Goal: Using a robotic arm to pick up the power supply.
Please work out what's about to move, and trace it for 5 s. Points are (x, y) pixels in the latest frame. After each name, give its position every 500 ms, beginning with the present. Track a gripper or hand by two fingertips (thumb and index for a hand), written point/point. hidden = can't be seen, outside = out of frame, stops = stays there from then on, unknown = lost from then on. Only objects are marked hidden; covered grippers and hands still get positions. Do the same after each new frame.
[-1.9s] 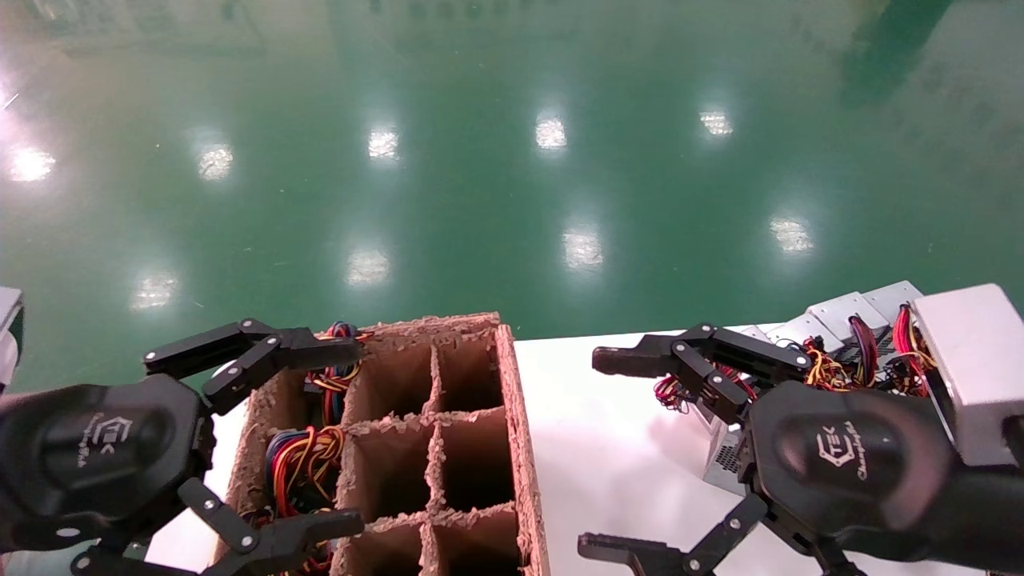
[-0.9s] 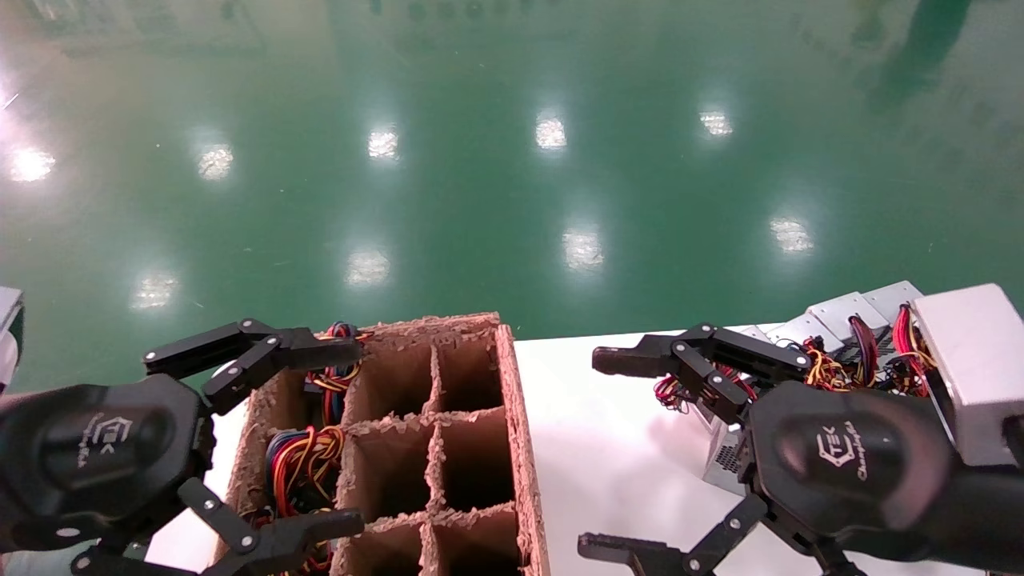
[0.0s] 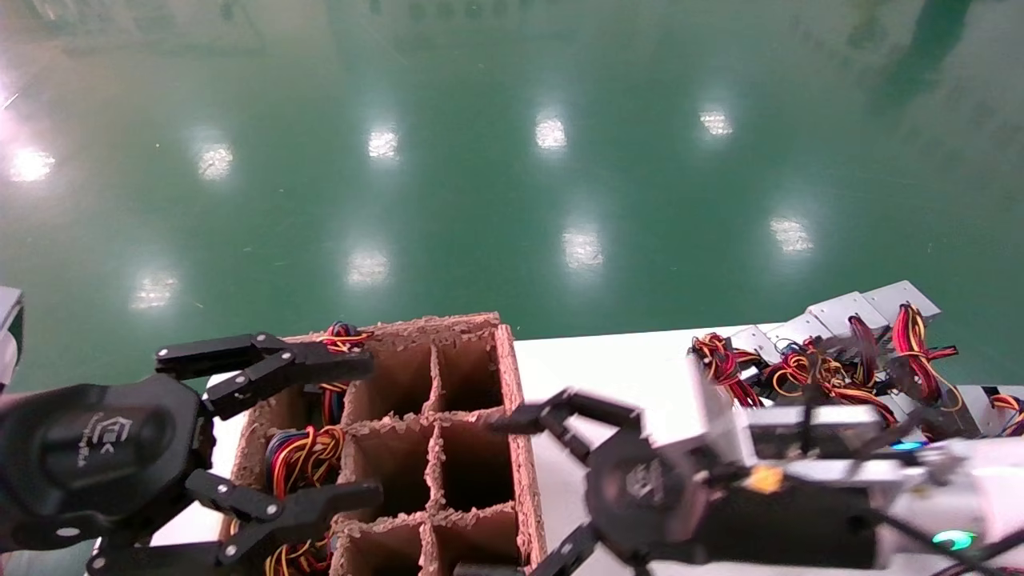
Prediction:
robot's left gripper: (372, 498)/(369, 366) (387, 456)/(385, 396) (390, 432)/(389, 416) stops
robot's right gripper: outside/(488, 470) outside/(385, 565) outside outside outside outside outside outside outside outside outside

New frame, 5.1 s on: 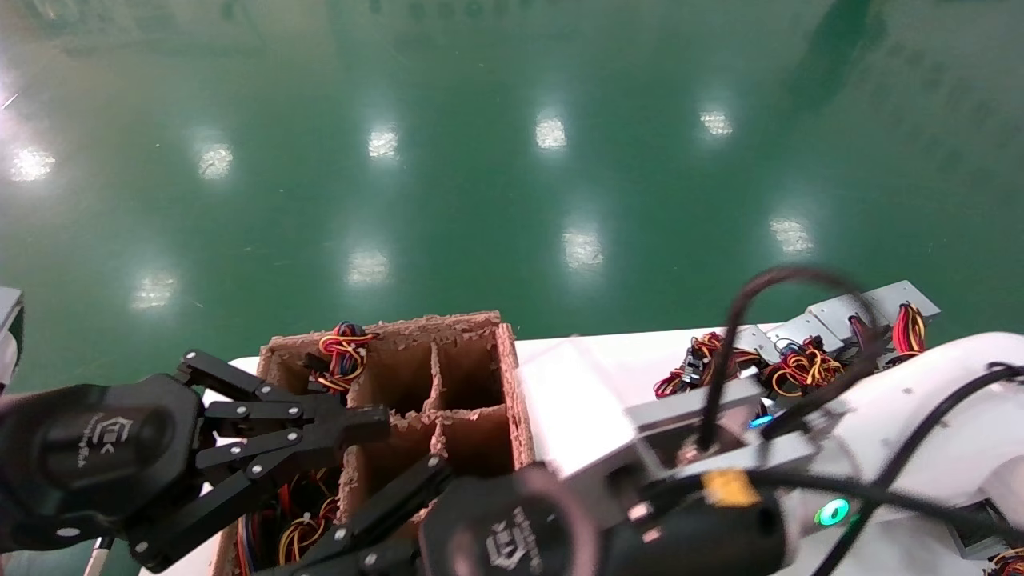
grey power supply with coloured cables: hidden (397, 528) (490, 378) (712, 371) (712, 426) (884, 543) (913, 555) (935, 534) (918, 527) (912, 521) (912, 519)
robot's right gripper: outside (285, 415)/(288, 384) (680, 79)/(674, 69) (803, 183)/(801, 178) (857, 303)/(855, 299) (966, 441)/(965, 437) outside outside outside outside outside

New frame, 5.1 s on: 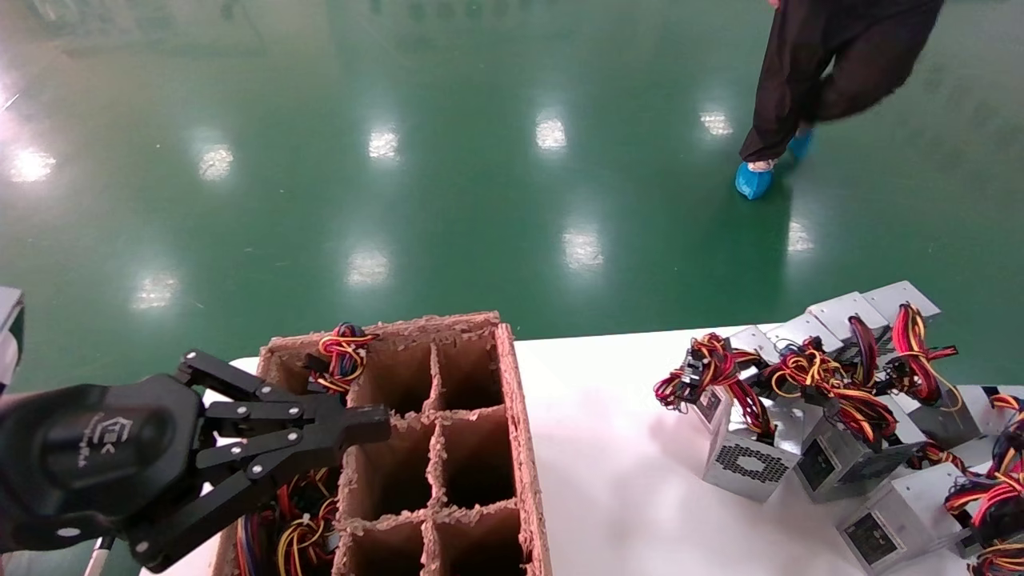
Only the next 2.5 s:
human hand: (778, 3)/(773, 6) (851, 59)/(843, 72) (863, 98)/(853, 105) (1018, 278)/(995, 272) (971, 261)/(950, 266) outside
robot's left gripper: (390, 428)/(390, 420) (390, 428)/(390, 420) (390, 428)/(390, 420) (390, 434)/(389, 414) (386, 464)/(382, 389) (369, 503)/(366, 363)
robot's right gripper: outside (1017, 395)/outside (899, 372)/(914, 330) (801, 463)/(790, 347) outside/(671, 408) (612, 546)/(616, 395)

